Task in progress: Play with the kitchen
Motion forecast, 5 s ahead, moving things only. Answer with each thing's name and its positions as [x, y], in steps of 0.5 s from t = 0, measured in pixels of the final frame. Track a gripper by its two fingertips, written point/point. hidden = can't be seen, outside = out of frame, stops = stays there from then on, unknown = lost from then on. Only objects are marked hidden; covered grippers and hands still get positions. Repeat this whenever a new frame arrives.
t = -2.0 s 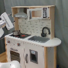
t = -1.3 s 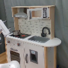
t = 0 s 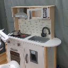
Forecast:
white robot gripper: [4, 29]/[10, 34] [5, 33]/[10, 37] [5, 36]/[11, 39] [7, 39]/[12, 42] [10, 42]/[15, 44] [13, 44]/[18, 46] [14, 45]/[19, 46] [15, 45]/[20, 46] [16, 44]/[21, 45] [17, 44]/[20, 44] [17, 44]/[20, 44]

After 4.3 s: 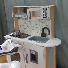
white robot gripper: [16, 44]/[21, 44] [17, 44]/[20, 44] [17, 44]/[20, 44] [17, 43]/[20, 45] [17, 43]/[20, 45] [18, 43]/[19, 45] [18, 43]/[19, 46] [18, 43]/[19, 46] [17, 42]/[19, 47] [13, 42]/[16, 48] [9, 42]/[12, 49]

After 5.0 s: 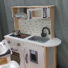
white robot gripper: [9, 42]/[12, 49] [9, 44]/[12, 50] [10, 44]/[12, 52] [11, 45]/[13, 53] [12, 46]/[14, 53] [13, 46]/[14, 54] [14, 48]/[15, 55] [15, 48]/[16, 55] [16, 48]/[16, 54] [16, 48]/[16, 53] [16, 49]/[16, 53]

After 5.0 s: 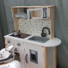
white oven door with window: [15, 58] [15, 58] [15, 58] [15, 58] [14, 58] [12, 59] [10, 59] [9, 59] [8, 59] [7, 59] [7, 59]
white robot gripper: [16, 49]/[16, 53] [16, 48]/[17, 52] [16, 48]/[17, 51] [15, 49]/[16, 51] [13, 51]/[14, 52] [11, 51]/[11, 53] [9, 52]/[9, 53] [7, 52]/[8, 53] [6, 52]/[6, 53] [5, 51]/[5, 53] [5, 50]/[6, 54]

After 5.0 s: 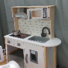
white oven door with window: [7, 59] [6, 59] [6, 59] stops
white robot gripper: [5, 50]/[6, 54] [3, 50]/[4, 54] [1, 49]/[3, 55] [0, 50]/[2, 55] [0, 50]/[2, 56] [0, 51]/[2, 56] [0, 52]/[2, 57] [0, 52]/[2, 57] stops

